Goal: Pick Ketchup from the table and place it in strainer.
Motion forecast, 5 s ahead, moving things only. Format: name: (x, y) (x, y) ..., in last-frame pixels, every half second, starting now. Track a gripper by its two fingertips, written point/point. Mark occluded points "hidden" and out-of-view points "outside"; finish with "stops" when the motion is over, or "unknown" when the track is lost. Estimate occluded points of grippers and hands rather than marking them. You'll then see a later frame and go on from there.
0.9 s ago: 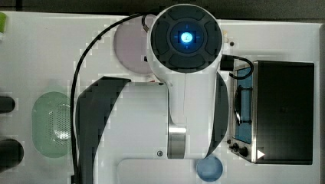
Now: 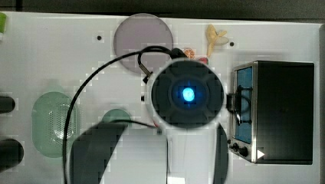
red ketchup bottle: (154, 104) (154, 104) (154, 104) (154, 104) (155, 103) (156, 100) (157, 100) (161, 101) (141, 91) (101, 109) (68, 114)
gripper: (181, 115)/(157, 89) (177, 102)/(150, 94) (172, 104)/(147, 106) (172, 106)/(149, 109) (169, 111)/(148, 114) (165, 114)/(149, 117) (164, 110)/(150, 112) (171, 116)/(154, 119) (151, 105)/(130, 108) (104, 123)/(85, 125) (67, 129)/(49, 130)

